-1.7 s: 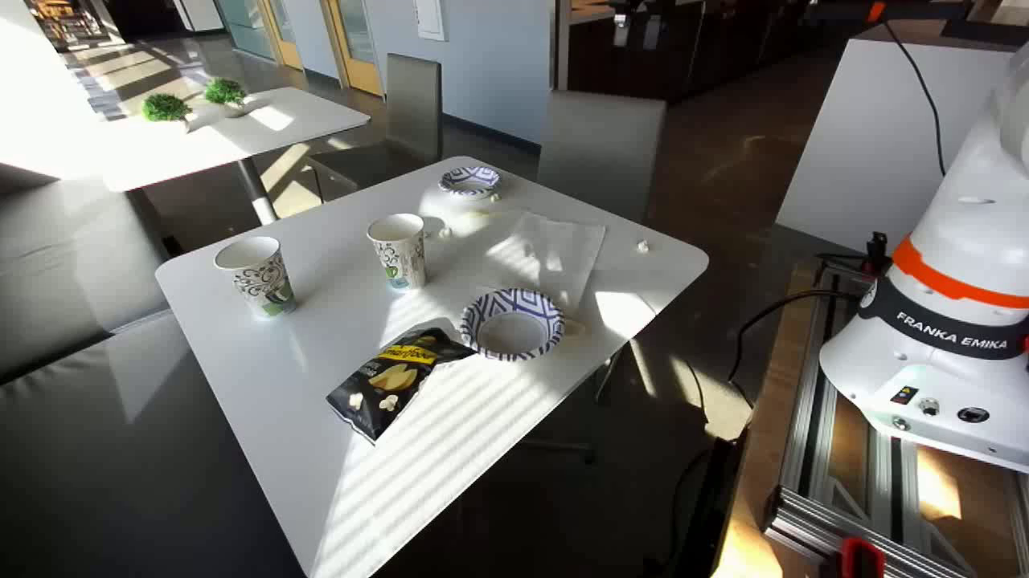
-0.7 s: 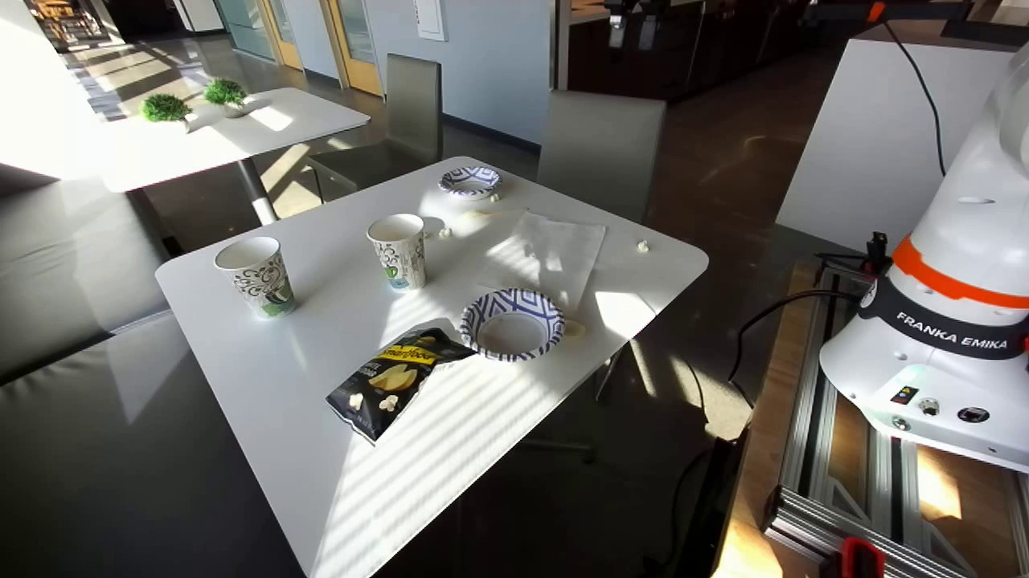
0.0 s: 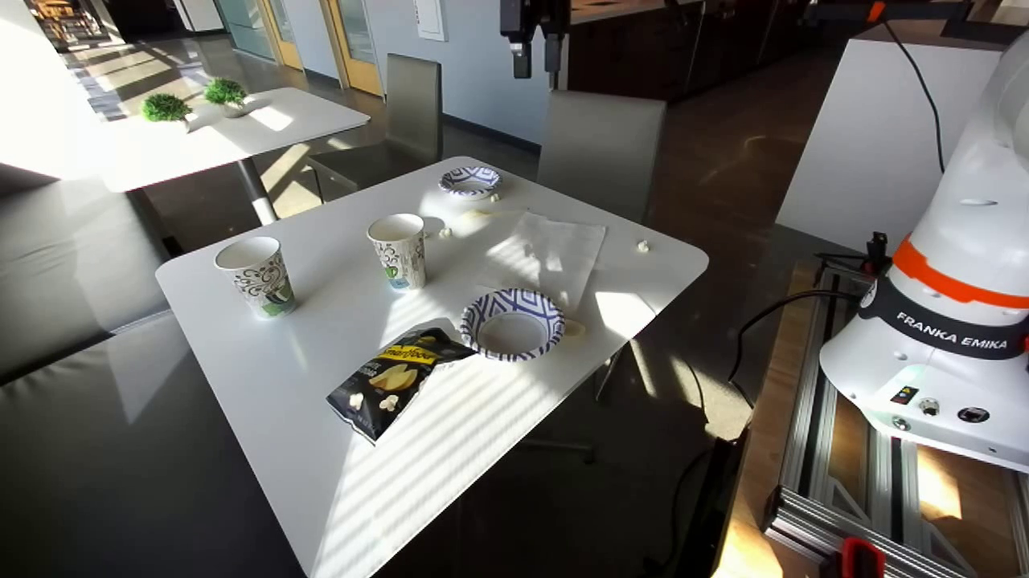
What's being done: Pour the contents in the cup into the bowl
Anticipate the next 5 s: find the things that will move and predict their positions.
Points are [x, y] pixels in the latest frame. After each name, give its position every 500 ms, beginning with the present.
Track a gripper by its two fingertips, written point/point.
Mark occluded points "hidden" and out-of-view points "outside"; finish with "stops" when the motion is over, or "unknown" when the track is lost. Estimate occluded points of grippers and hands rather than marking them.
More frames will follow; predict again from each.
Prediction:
patterned paper cup: [399, 252] [399, 252] [399, 252] [399, 252] [399, 252] [399, 252] [400, 252] [402, 252] [407, 238] [421, 222] [456, 229]
gripper: [551, 72]/[525, 79] [473, 106]/[439, 124] [438, 143]/[405, 165] [439, 145]/[406, 168] [426, 176]/[393, 205] [404, 205]/[371, 235] [389, 232]/[362, 257] [385, 247]/[377, 254] [389, 236]/[388, 237] [397, 202]/[395, 203] [452, 200]/[450, 200]

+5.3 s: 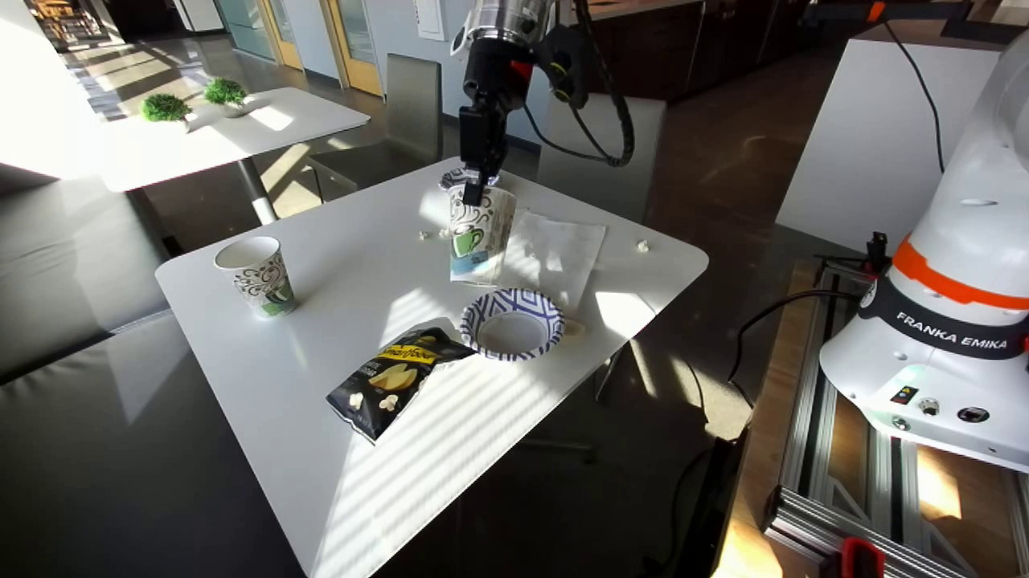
patterned paper cup: [479, 236] [498, 239] [513, 243] [523, 248] [526, 257] [510, 275] [487, 278] [482, 271] [484, 265] [487, 254] [489, 241]
gripper: [474, 208]/[473, 207] [512, 209]/[512, 207] [530, 215]/[530, 213] [528, 210]/[528, 207] [534, 223]/[534, 220] [519, 242]/[520, 239] [499, 245]/[499, 242] [495, 241]/[495, 237] [497, 235]/[498, 232] [502, 226]/[502, 222] [503, 222]/[504, 219]

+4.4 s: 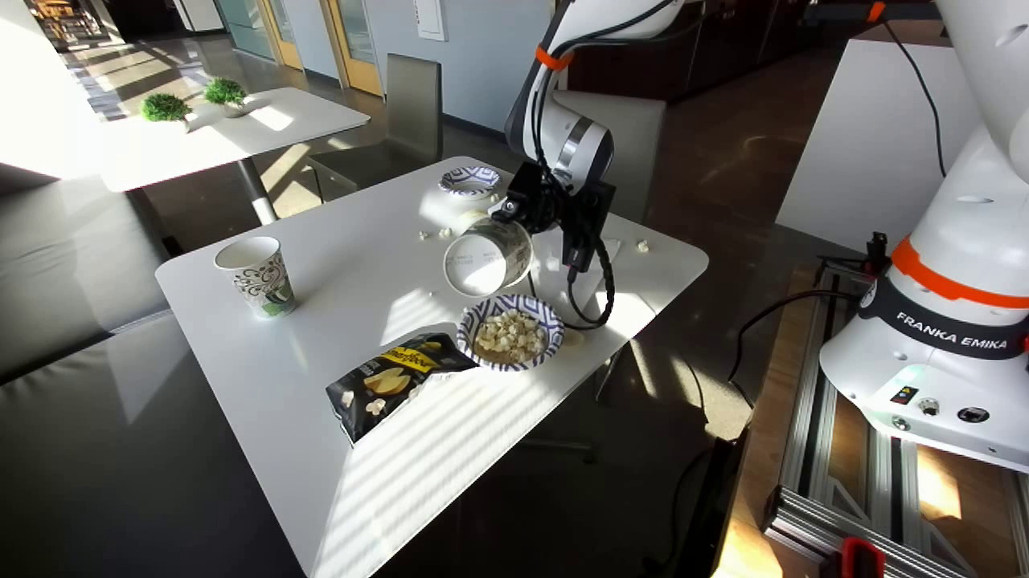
patterned paper cup: [487, 257] [489, 244] [491, 230] [498, 203] [505, 163] [501, 170] [510, 190] [511, 191] [486, 188] [457, 193] [443, 200]
gripper: [501, 227]/[502, 224] [503, 224]/[504, 220] [503, 224]/[504, 220] [504, 168]/[505, 165] [512, 127]/[512, 123] [494, 135]/[493, 132] [508, 168]/[508, 166] [512, 167]/[512, 166] [484, 164]/[484, 164] [454, 177]/[454, 178] [440, 191]/[440, 192]

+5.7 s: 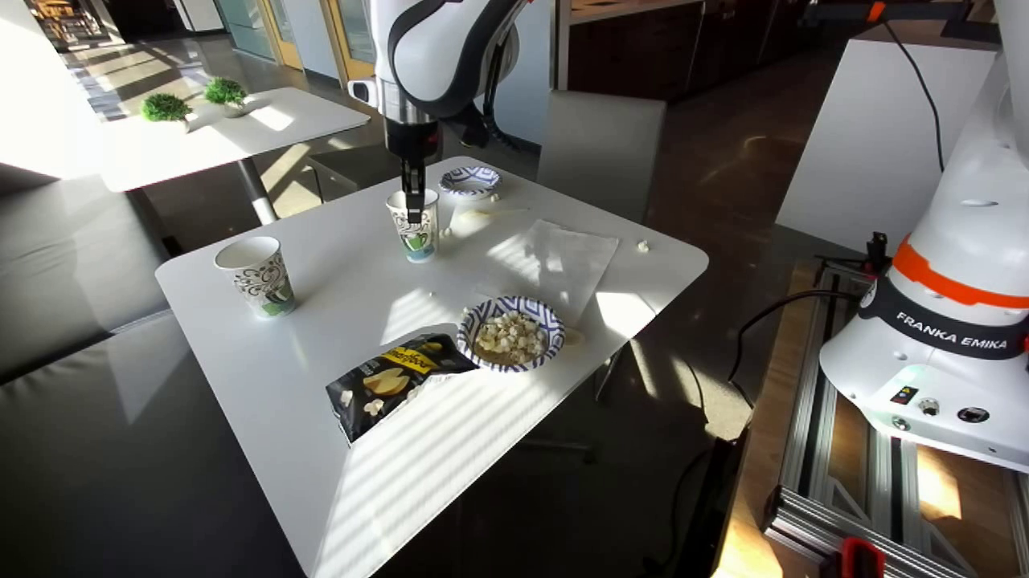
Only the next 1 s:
gripper: [415, 220]/[415, 221] [412, 219]/[415, 230] [445, 154]/[445, 176]

